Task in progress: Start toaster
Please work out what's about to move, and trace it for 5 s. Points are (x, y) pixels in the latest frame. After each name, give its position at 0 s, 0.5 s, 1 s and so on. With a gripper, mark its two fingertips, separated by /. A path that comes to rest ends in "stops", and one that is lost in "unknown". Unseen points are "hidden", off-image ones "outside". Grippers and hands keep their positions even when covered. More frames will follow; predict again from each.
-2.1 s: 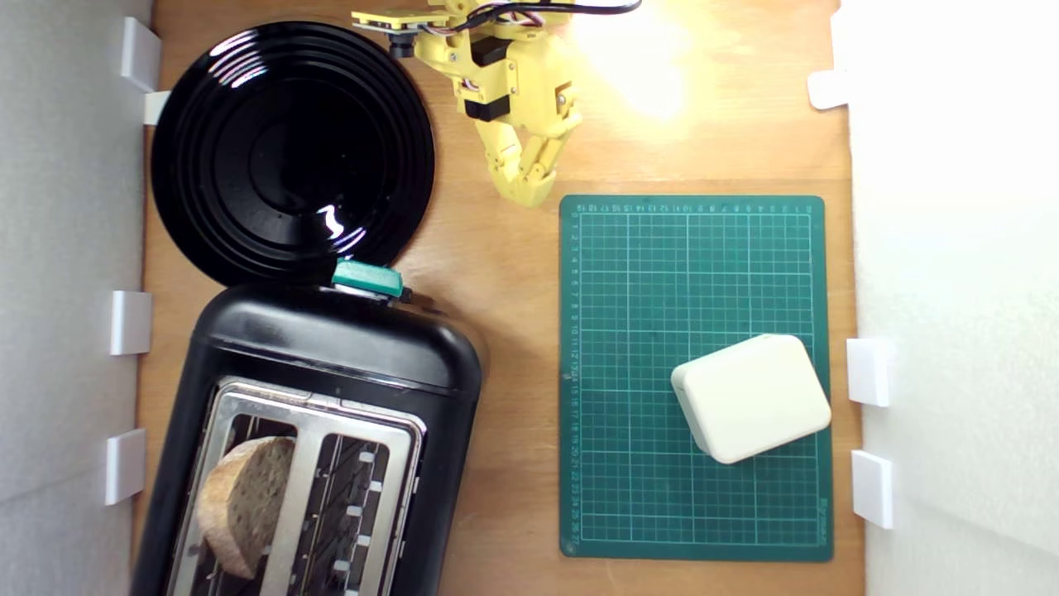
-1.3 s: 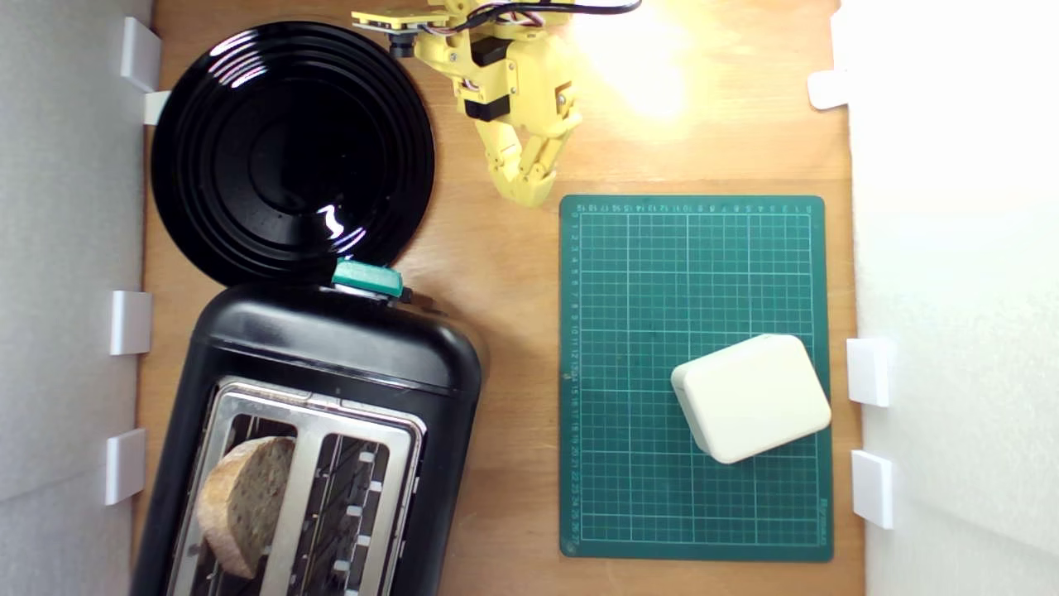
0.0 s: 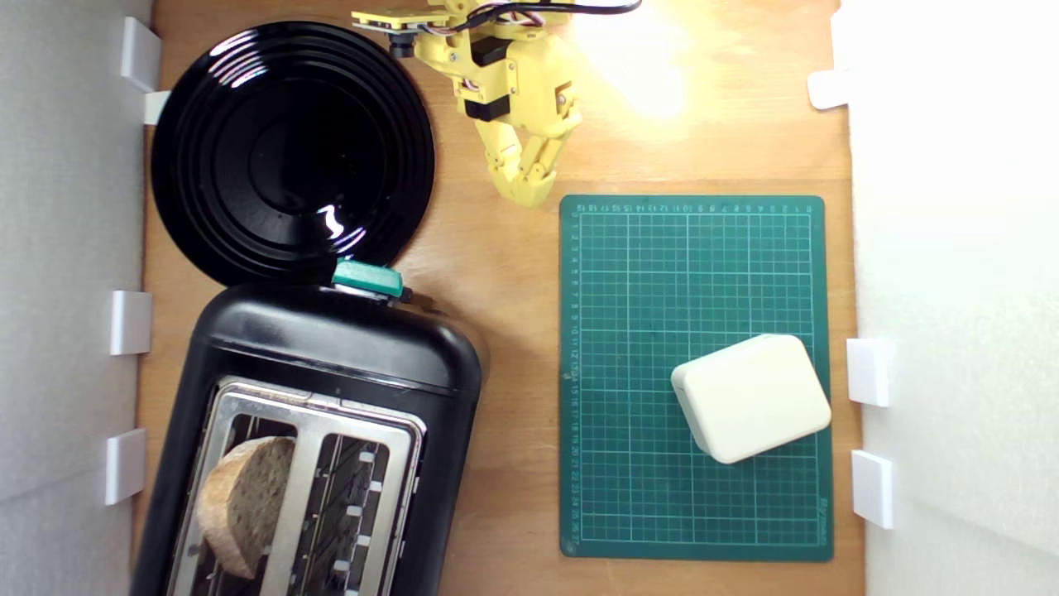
slice of bread: (247, 505) (247, 505) (247, 505) (247, 505) (247, 505) (247, 505) (247, 505) (247, 505) (247, 505) (256, 507) (268, 540)
yellow gripper: (523, 202)/(533, 204) (506, 204)/(516, 206) (457, 206)/(467, 208) (392, 207)/(402, 210) (374, 219)/(386, 222) (382, 232)/(394, 235) (366, 251)/(377, 254) (355, 264)/(367, 268) (356, 276)/(367, 280) (362, 291)/(374, 295) (369, 293)/(381, 295)

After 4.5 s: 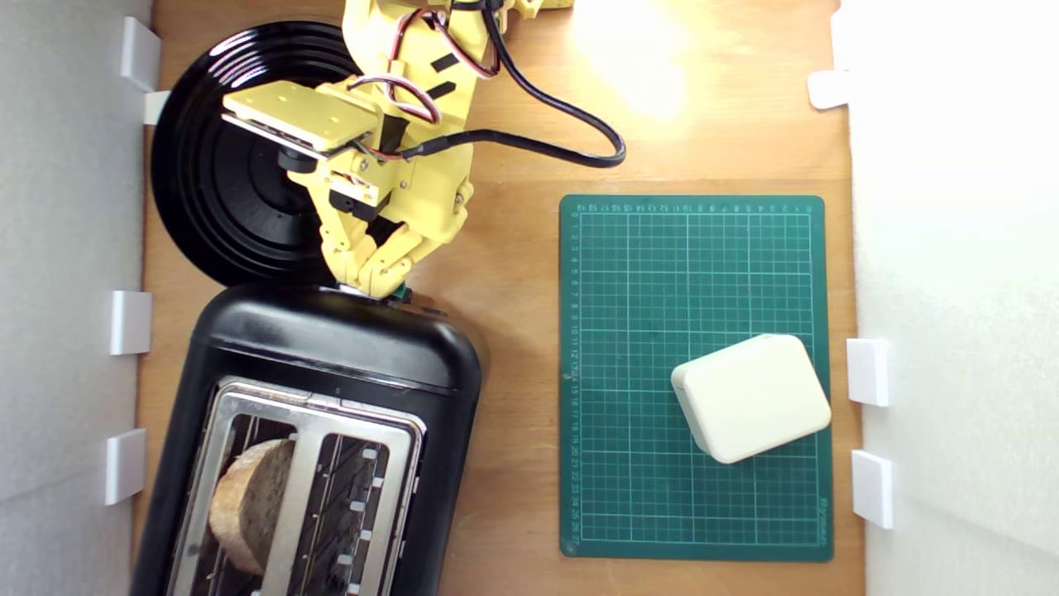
slice of bread: (256, 507) (268, 540) (273, 538) (276, 539) hidden hidden hidden hidden hidden hidden hidden
yellow gripper: (362, 291)/(374, 295) (369, 293)/(381, 295) (375, 291)/(387, 295) (379, 292)/(390, 295) (382, 295)/(392, 296) (384, 296)/(394, 298) (384, 296)/(394, 298) (384, 296)/(394, 298) (386, 296)/(395, 298) (386, 265)/(395, 266) (420, 242)/(430, 243)

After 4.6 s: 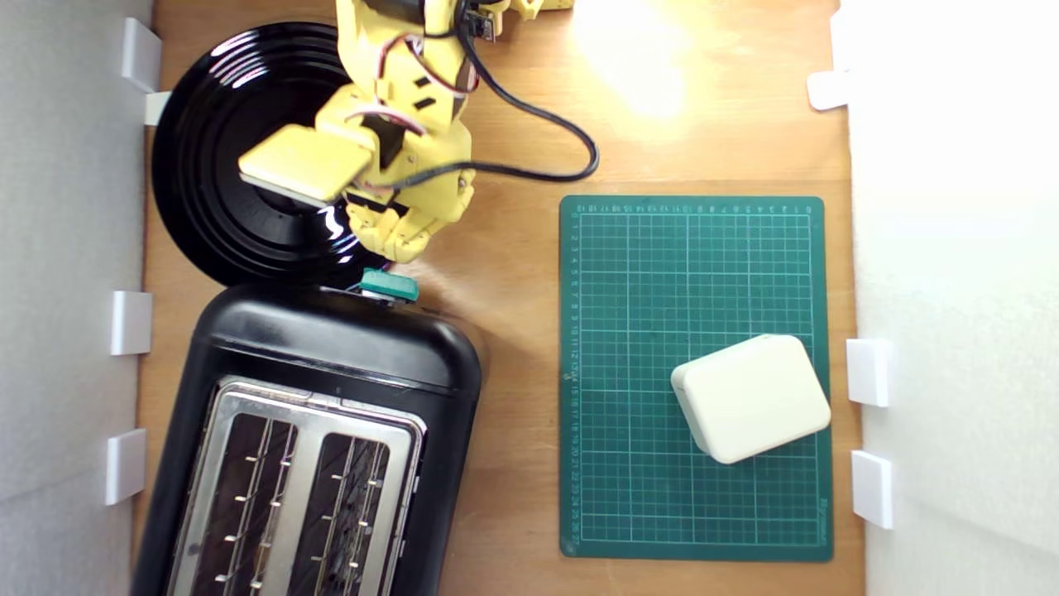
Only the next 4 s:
yellow gripper: (386, 258)/(395, 260) (429, 238)/(439, 239) (472, 217)/(483, 217) (507, 200)/(518, 200) (509, 198)/(519, 199) (513, 190)/(523, 192) stops

